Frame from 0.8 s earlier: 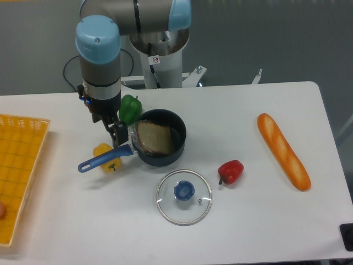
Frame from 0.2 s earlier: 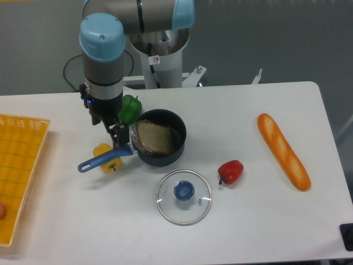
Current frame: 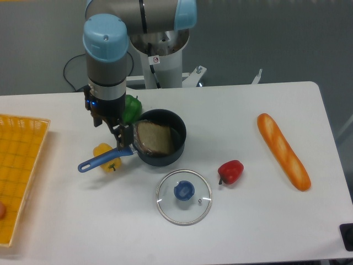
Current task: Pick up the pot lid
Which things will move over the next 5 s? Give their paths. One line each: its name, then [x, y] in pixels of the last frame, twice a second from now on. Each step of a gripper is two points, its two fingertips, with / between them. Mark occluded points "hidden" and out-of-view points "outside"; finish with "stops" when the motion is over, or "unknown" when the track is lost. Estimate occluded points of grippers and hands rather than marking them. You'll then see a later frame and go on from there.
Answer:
gripper: [118, 148]/[97, 126] [130, 153]/[107, 133] [160, 169]/[137, 150] [173, 182]/[152, 160] [197, 193]/[174, 173] [200, 196]/[177, 177] [201, 201]/[178, 183] [201, 203]/[178, 184] [198, 203]/[176, 184] [197, 201]/[174, 183] [197, 201]/[174, 182]

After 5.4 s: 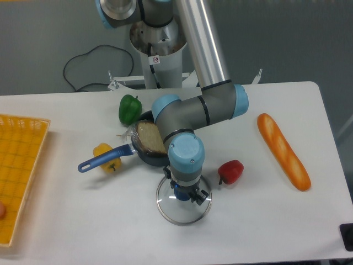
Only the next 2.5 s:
glass pot lid with blue knob: [184, 197] [184, 200] [184, 200] [180, 194] [169, 189] [159, 184]
gripper: [194, 200]/[176, 185] [190, 198]/[179, 189] [192, 202]/[181, 193] [189, 193]/[180, 182] [172, 187]/[164, 176] [162, 182]/[153, 170]

